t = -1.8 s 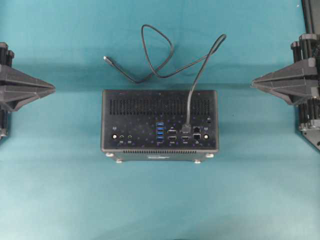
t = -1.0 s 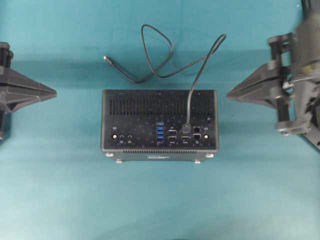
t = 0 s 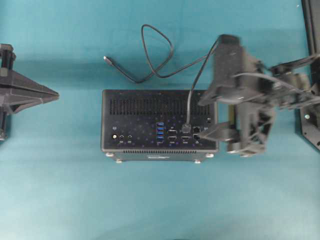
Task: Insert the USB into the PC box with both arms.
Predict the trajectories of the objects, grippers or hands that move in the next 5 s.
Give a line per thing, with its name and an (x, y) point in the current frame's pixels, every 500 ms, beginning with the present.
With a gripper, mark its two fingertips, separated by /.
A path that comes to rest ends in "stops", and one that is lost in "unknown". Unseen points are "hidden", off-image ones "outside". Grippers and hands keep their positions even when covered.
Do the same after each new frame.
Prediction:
black USB cable plug: (186, 128) (186, 128) (186, 128) (186, 128) (184, 125) (177, 120) (162, 121) (161, 122) (160, 122) (160, 123) (160, 126)
robot's left gripper: (66, 104)/(66, 106) (57, 102)/(57, 103) (55, 101)/(55, 103) (55, 103)/(55, 105) (55, 103)/(55, 105) (54, 103)/(54, 105) stops
robot's right gripper: (208, 147)/(208, 111) (194, 148)/(195, 115) (191, 148)/(193, 118) (193, 146)/(194, 122) (191, 138)/(192, 132) (183, 131)/(183, 127) (168, 131)/(168, 127) (168, 125)/(168, 121) (166, 126)/(166, 122) (166, 127)/(166, 123) (167, 131)/(167, 127)

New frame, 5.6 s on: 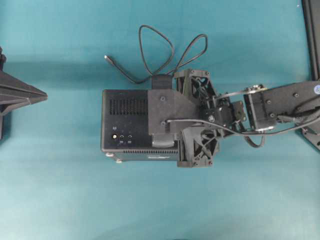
black USB cable plug: (159, 129) (159, 128) (159, 126) (160, 126) (160, 125) (159, 124) stops
robot's right gripper: (167, 135)/(167, 131) (166, 133)/(166, 129) (167, 138)/(167, 134) (167, 141)/(167, 129) (168, 148)/(168, 120) (162, 138)/(162, 115) (162, 133)/(162, 124) (166, 134)/(166, 129) (167, 131)/(167, 125) (166, 136)/(166, 131) (169, 134)/(169, 129)

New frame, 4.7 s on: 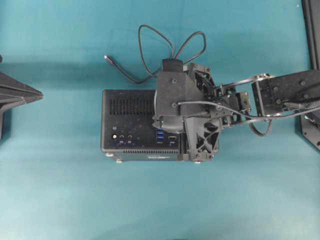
robot's right gripper: (166, 133)/(166, 127) (168, 137)/(168, 132) (168, 134)/(168, 129) (168, 137)/(168, 132) (168, 138)/(168, 133) (168, 141)/(169, 130) (170, 151)/(171, 123) (185, 147)/(185, 118) (205, 141)/(205, 112) (218, 140)/(216, 110) (218, 136)/(216, 107)

